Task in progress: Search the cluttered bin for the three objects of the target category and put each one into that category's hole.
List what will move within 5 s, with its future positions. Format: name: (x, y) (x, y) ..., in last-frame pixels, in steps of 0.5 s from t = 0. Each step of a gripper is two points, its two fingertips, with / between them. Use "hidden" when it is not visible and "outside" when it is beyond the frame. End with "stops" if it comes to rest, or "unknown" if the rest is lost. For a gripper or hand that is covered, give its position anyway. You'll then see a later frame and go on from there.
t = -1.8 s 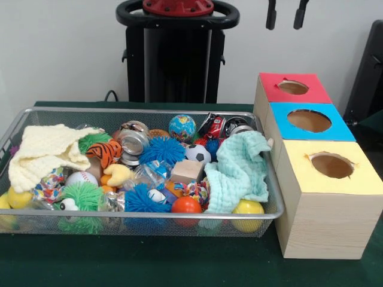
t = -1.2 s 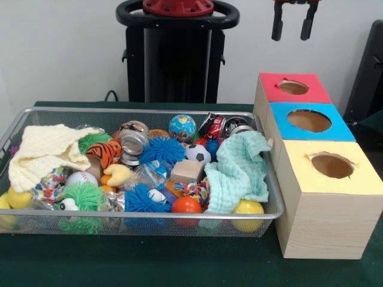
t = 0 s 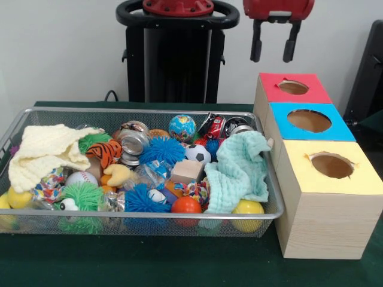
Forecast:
gripper: (278, 60)/(255, 60) (251, 62)/(227, 62) (243, 64)/(219, 64) (237, 72)/(212, 71) (211, 84)/(188, 84) (185, 96)/(161, 95) (171, 105)/(147, 105) (168, 111)/(143, 111) (155, 114)/(130, 114) (139, 115)/(114, 115) (113, 119)/(86, 119)

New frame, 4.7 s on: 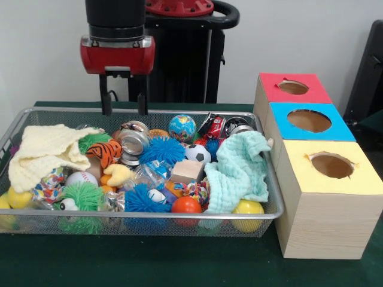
gripper: (135, 115)/(108, 115) (108, 121)/(81, 121) (88, 133)/(62, 133) (91, 146)/(65, 147) (101, 158)/(76, 160) (100, 168)/(75, 171) (91, 176)/(66, 179) (83, 179)/(58, 181) (79, 181)/(53, 183) (69, 183)/(43, 185) (61, 185)/(34, 187)

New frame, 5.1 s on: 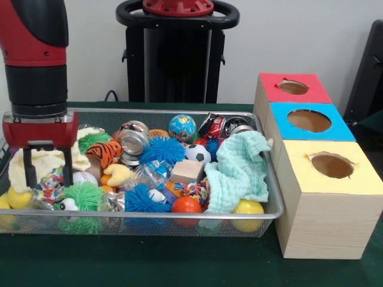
crumpled polka-dot paper: (49, 183) (49, 184) (48, 185) (48, 185) (44, 184) (37, 181) (36, 180) (36, 180) (31, 177) stops
cream cloth: (49, 153) (49, 153) (49, 154) (49, 154) (47, 154) (42, 152) (42, 152) (42, 152) (40, 149) stops
gripper: (61, 186)/(34, 188) (76, 192)/(50, 194) (90, 195)/(66, 198) (87, 194)/(63, 197) (77, 192)/(52, 194) (62, 189)/(38, 190) (62, 189)/(37, 190) (61, 189)/(37, 190) (52, 186)/(28, 186) (36, 178)/(10, 178) (36, 177)/(11, 177)

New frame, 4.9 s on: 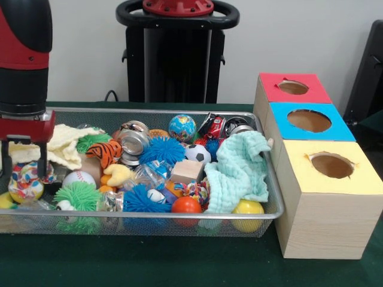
crumpled polka-dot paper: (29, 179) (32, 178) (44, 179) (50, 178) (51, 178) (54, 162) (77, 146) (110, 129) (135, 113) (143, 103) (149, 96)
cream cloth: (39, 147) (41, 149) (46, 152) (49, 152) (50, 152) (53, 142) (58, 136) (74, 126) (83, 137) (83, 142) (83, 142)
gripper: (36, 177)/(10, 177) (44, 179)/(19, 179) (57, 184)/(33, 184) (45, 184)/(45, 184) (46, 184)/(46, 184) (48, 163)/(48, 163) (75, 130)/(75, 130) (119, 110)/(119, 110) (134, 100)/(134, 100) (141, 88)/(141, 88) (149, 79)/(149, 79)

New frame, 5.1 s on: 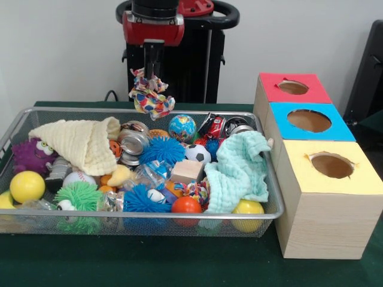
crumpled polka-dot paper: (151, 94) (163, 87) (181, 84) (197, 78) (210, 81) (234, 82) (252, 78) (257, 76) (257, 75) (255, 68) (257, 61)
gripper: (151, 77)/(151, 77) (162, 70)/(162, 70) (180, 65)/(180, 65) (197, 62)/(197, 62) (211, 65)/(211, 65) (235, 68)/(235, 68) (265, 64)/(265, 64) (271, 62)/(271, 62) (267, 61)/(267, 61) (258, 52)/(258, 52) (260, 41)/(260, 41)

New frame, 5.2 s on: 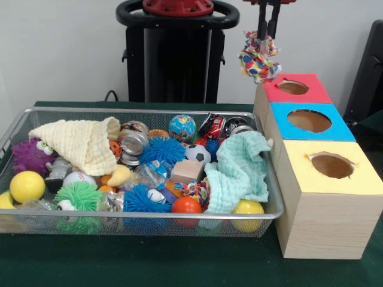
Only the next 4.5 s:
crumpled polka-dot paper: (259, 58) (274, 56) (290, 57) (293, 64) (295, 72) (297, 76) (299, 78) (306, 78) (318, 74) (329, 70)
gripper: (263, 39)/(263, 39) (278, 34)/(278, 34) (294, 34)/(294, 34) (294, 42)/(294, 42) (298, 51)/(298, 51) (300, 58)/(300, 58) (302, 59)/(302, 59) (310, 56)/(310, 56) (324, 48)/(324, 48) (335, 41)/(335, 41)

